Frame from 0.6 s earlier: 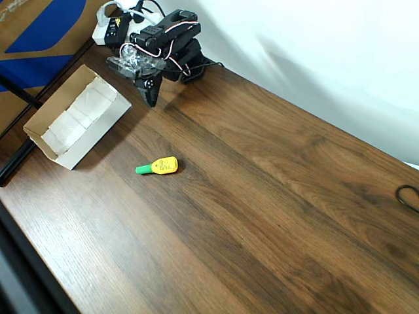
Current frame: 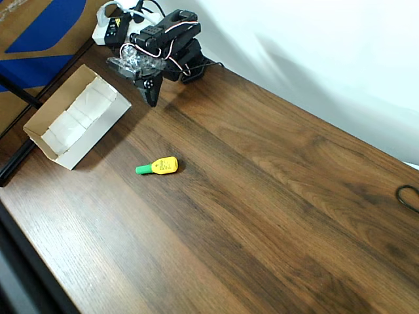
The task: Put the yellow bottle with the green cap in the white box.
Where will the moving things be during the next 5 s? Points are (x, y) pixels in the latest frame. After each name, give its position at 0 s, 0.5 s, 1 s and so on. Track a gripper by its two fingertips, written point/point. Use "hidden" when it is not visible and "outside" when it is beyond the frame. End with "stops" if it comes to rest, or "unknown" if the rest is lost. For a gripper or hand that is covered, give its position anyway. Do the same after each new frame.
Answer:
yellow bottle with green cap: (159, 166) (159, 166) (159, 166) (159, 166) (159, 166) (159, 166) (159, 166) (159, 166) (159, 166) (155, 158) (146, 154)
gripper: (129, 114)/(129, 114) (126, 109)/(126, 109) (119, 104)/(119, 104) (117, 122)/(117, 122) (131, 151)/(141, 151) (141, 165)/(158, 164) (138, 174)/(158, 175) (152, 186)/(179, 183) (155, 188)/(176, 186) (155, 188)/(160, 187) (143, 184)/(148, 184)

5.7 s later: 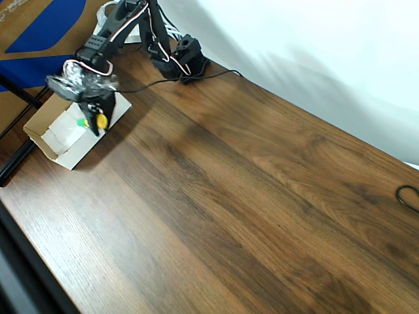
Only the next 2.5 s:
yellow bottle with green cap: (94, 122) (81, 102) (75, 102) (79, 130) stops
gripper: (67, 142)/(70, 144) (36, 106)/(37, 110) (36, 103)/(41, 115) (67, 115)/(67, 115) (99, 115)/(99, 115) (113, 112)/(113, 112)

